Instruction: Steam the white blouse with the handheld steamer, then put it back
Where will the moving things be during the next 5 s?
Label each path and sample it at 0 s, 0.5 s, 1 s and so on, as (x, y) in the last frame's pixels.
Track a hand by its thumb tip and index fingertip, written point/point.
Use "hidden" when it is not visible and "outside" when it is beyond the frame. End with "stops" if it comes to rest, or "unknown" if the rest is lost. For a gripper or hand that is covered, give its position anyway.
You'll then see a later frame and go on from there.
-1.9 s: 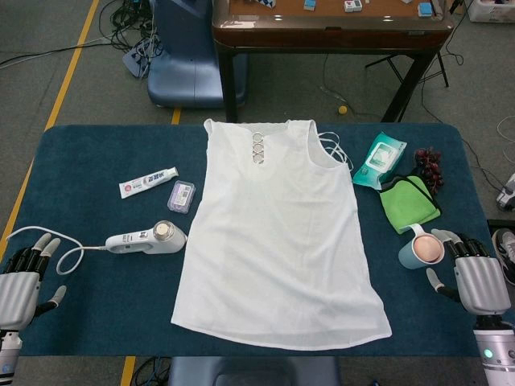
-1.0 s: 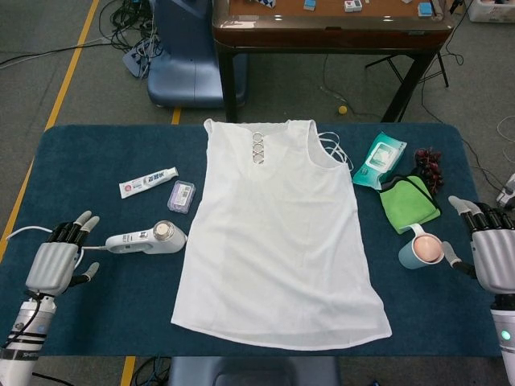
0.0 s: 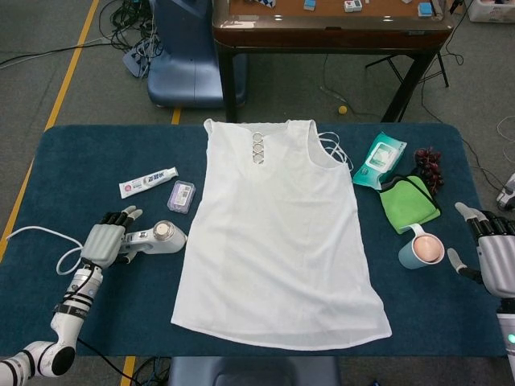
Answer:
white handheld steamer: (150, 240) (150, 236) (150, 234) (152, 232) (154, 228) (165, 228) (198, 242) (220, 249) (229, 255) (231, 257) (224, 249)
left robot hand: (134, 251)/(142, 211) (129, 243)/(136, 212) (134, 238)/(141, 216) (140, 235)/(142, 220) (142, 233)/(142, 217) (151, 234)/(151, 218) (181, 243)/(185, 225) (203, 247)/(209, 230) (214, 252)/(221, 235) (219, 254)/(228, 237) (214, 245)/(221, 228)
right robot hand: (449, 249)/(455, 203) (451, 250)/(457, 205) (452, 252)/(459, 207) (451, 253)/(459, 209) (445, 253)/(451, 209) (430, 256)/(433, 212) (390, 275)/(381, 239) (343, 298)/(328, 266) (319, 311)/(305, 281) (315, 315)/(302, 286) (314, 316)/(301, 287)

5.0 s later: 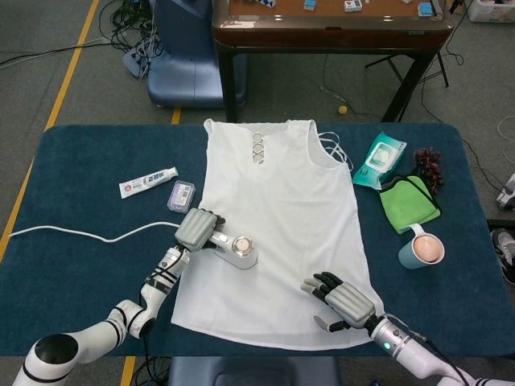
white handheld steamer: (224, 249) (216, 243) (222, 267) (230, 259) (228, 244) (222, 242) (225, 260) (218, 275) (205, 277) (215, 266) (218, 254)
left robot hand: (214, 245)/(221, 228) (204, 243)/(210, 226) (209, 265)/(220, 247) (217, 256)/(227, 239) (216, 242)/(223, 225) (211, 241)/(218, 225) (213, 258)/(223, 241) (205, 271)/(217, 254) (192, 274)/(204, 256) (201, 263)/(212, 245) (206, 251)/(215, 234)

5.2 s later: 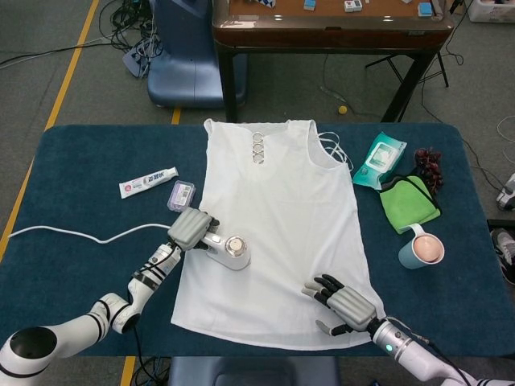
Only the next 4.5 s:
white handheld steamer: (218, 249) (217, 262) (212, 277) (200, 278) (181, 265) (152, 241) (143, 237) (146, 240) stops
left robot hand: (207, 246)/(215, 230) (204, 260)/(215, 243) (199, 273)/(211, 256) (186, 275)/(197, 257) (164, 265)/(174, 247) (136, 245)/(140, 227) (129, 243)/(134, 224) (133, 245)/(144, 215) (131, 245)/(136, 196) (109, 249)/(105, 204)
right robot hand: (316, 321)/(302, 290) (316, 321)/(301, 291) (315, 322)/(301, 292) (316, 317)/(303, 282) (319, 300)/(307, 257) (344, 274)/(341, 215) (355, 273)/(355, 215) (359, 273)/(359, 215) (368, 268)/(370, 211) (395, 265)/(399, 215)

